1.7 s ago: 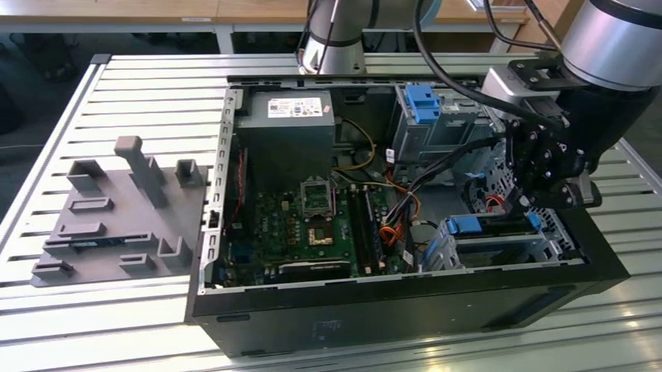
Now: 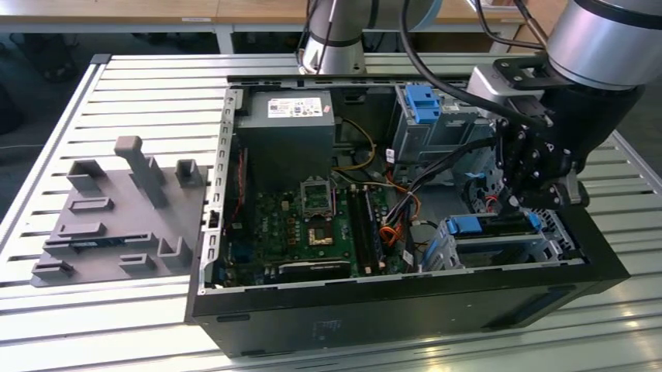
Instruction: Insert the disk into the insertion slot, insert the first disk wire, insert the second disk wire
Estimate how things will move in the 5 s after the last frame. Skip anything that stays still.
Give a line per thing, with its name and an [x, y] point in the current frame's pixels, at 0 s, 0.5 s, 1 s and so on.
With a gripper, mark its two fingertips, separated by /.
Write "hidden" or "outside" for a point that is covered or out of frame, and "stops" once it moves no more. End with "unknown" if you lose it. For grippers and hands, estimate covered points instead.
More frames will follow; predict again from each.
gripper: [505, 209]/[505, 210] [498, 208]/[499, 208] [500, 199]/[500, 200] [493, 195]/[493, 195] [488, 186]/[488, 186] [484, 179]/[485, 180] [479, 175]/[480, 175] [477, 174]/[480, 179] [474, 175]/[479, 184] stops

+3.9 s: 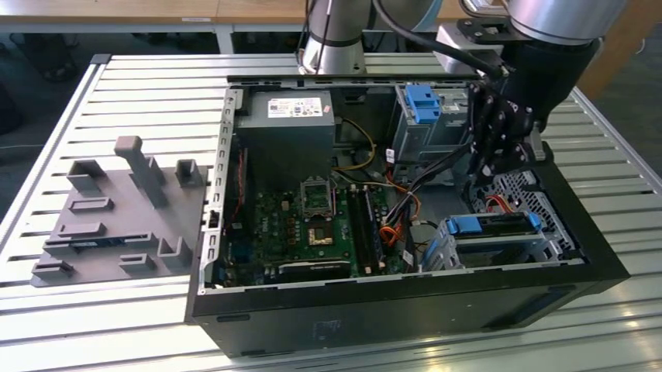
gripper: [474, 174]/[480, 183] [473, 177]/[478, 186] [474, 178]/[479, 188] [478, 183]/[479, 186] [478, 181]/[480, 184] [479, 182]/[481, 186] [483, 192]/[484, 195] [486, 198]/[487, 201] [488, 201]/[490, 205] [490, 207]/[492, 210] [491, 210]/[492, 213]

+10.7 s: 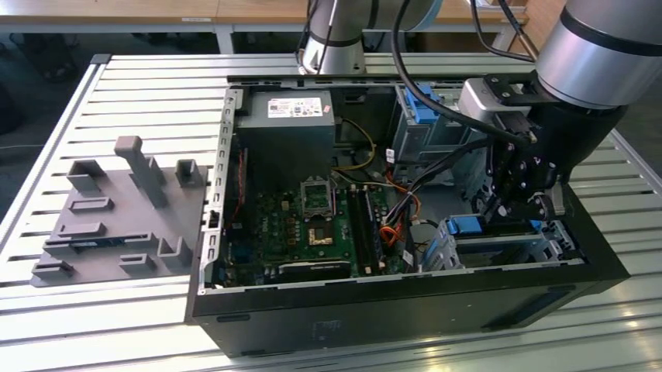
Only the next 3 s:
gripper: [493, 216]/[495, 220] [492, 216]/[495, 220] [492, 213]/[496, 222] [496, 208]/[500, 217] [498, 204]/[503, 213] [501, 208]/[501, 208] [501, 208]/[501, 208]

